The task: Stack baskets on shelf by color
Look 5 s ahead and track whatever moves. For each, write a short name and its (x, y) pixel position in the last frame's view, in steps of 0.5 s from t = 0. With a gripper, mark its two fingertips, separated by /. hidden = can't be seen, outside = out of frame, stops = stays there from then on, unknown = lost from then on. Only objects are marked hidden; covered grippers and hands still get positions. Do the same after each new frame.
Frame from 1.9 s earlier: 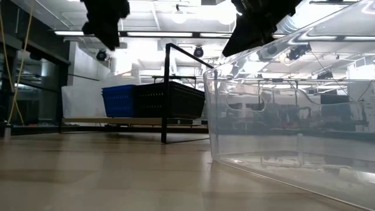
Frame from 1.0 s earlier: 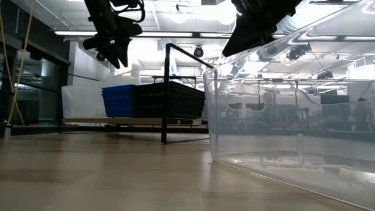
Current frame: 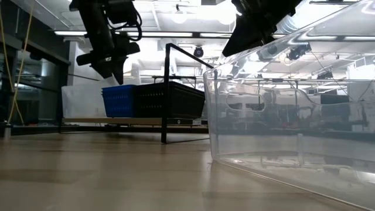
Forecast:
frosted white plastic bin: (103, 94) (102, 94) (102, 94) (102, 94) (101, 92) (105, 77) (108, 56) (94, 58) (100, 65) (104, 71) (104, 74)
robot's left gripper: (114, 85)/(121, 85) (117, 84)/(124, 83) (119, 85)/(126, 85) (121, 88)/(128, 89) (124, 85)/(124, 85) (132, 71)/(132, 71) (127, 44)/(127, 44) (117, 61)/(117, 61) (121, 77)/(121, 77) (126, 77)/(127, 77) (131, 76)/(133, 77)

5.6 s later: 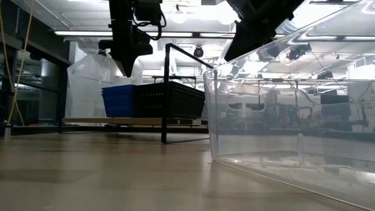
robot's left gripper: (125, 76)/(128, 77) (123, 76)/(129, 78) (122, 72)/(130, 75) (133, 52)/(141, 52) (129, 71)/(129, 72) (119, 83)/(119, 83) (130, 45)/(130, 45) (124, 59)/(131, 57) (116, 71)/(125, 68) (117, 74)/(120, 73) (117, 71)/(117, 71)

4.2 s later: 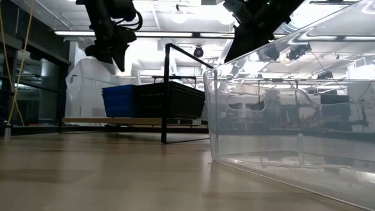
frosted white plastic bin: (102, 82) (101, 83) (100, 83) (105, 86) (109, 91) (107, 93) (104, 96) stops
robot's left gripper: (114, 74)/(122, 72) (118, 73)/(119, 73) (116, 72)/(116, 72) (121, 81)/(121, 81) (123, 82)/(123, 82) (124, 82)/(124, 82) (124, 79)/(130, 79) (135, 18)/(140, 7) outside outside outside
robot's right gripper: (225, 63)/(225, 63) (225, 63)/(225, 63) (225, 63)/(225, 63) (225, 63)/(225, 63) (225, 63)/(225, 63) (225, 63)/(225, 63) (225, 63)/(225, 63) (217, 46)/(217, 46) (267, 59)/(267, 59) outside (366, 70)/outside

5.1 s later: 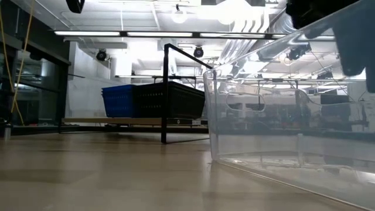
clear plastic bin: (311, 114) (311, 114) (323, 112) (326, 82) (301, 35) (271, 26) (241, 18) (226, 15) (222, 17) (214, 19) (186, 23)
robot's left gripper: outside outside outside outside outside outside (194, 0)/outside (195, 13)/(206, 3) (196, 14)/(196, 14) (195, 16)/(195, 16) (178, 17)/(178, 17)
robot's right gripper: (359, 79)/outside outside outside outside (295, 49)/(295, 49) (262, 24)/(262, 24) (252, 22)/(252, 22) (242, 18)/(242, 18) (241, 14)/(241, 14) (232, 3)/(241, 7) outside

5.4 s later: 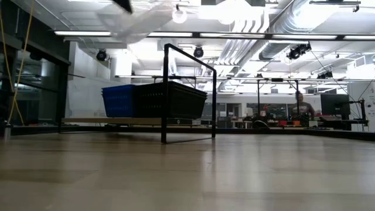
clear plastic bin: (135, 19) (119, 46) (112, 57) (108, 61) (108, 67) (108, 71) (108, 73) (107, 76) (107, 79) stops
robot's left gripper: (133, 13)/(133, 13) (112, 50)/(112, 50) (103, 58)/(103, 58) (102, 60)/(102, 60) (102, 73)/(102, 73) (107, 75)/(107, 75) (102, 76)/(102, 76) (107, 75)/(107, 75) (109, 75)/(114, 72) (119, 57)/(125, 54) (118, 41)/(113, 39)

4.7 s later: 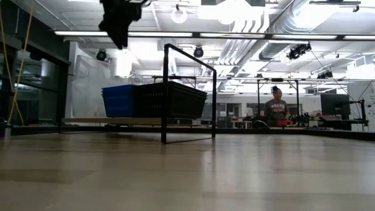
clear plastic bin: (107, 80) (107, 80) (107, 80) (107, 80) (106, 80) (110, 74) (113, 69) (114, 75) (113, 87) (113, 94) (113, 94)
black perforated basket: (169, 101) (169, 101) (169, 101) (169, 101) (169, 101) (170, 101) (174, 101) stops
robot's left gripper: (121, 50)/(125, 47) (112, 42)/(104, 40) (98, 59)/(88, 60) (94, 65)/(85, 66) (91, 71)/(89, 71) (103, 59)/(103, 59) (104, 49)/(104, 49) (107, 52)/(107, 52) (112, 53)/(109, 52) (128, 28)/(125, 21) outside
robot's right gripper: outside outside outside outside outside outside outside outside outside (260, 5)/(271, 13) (253, 63)/(254, 66)

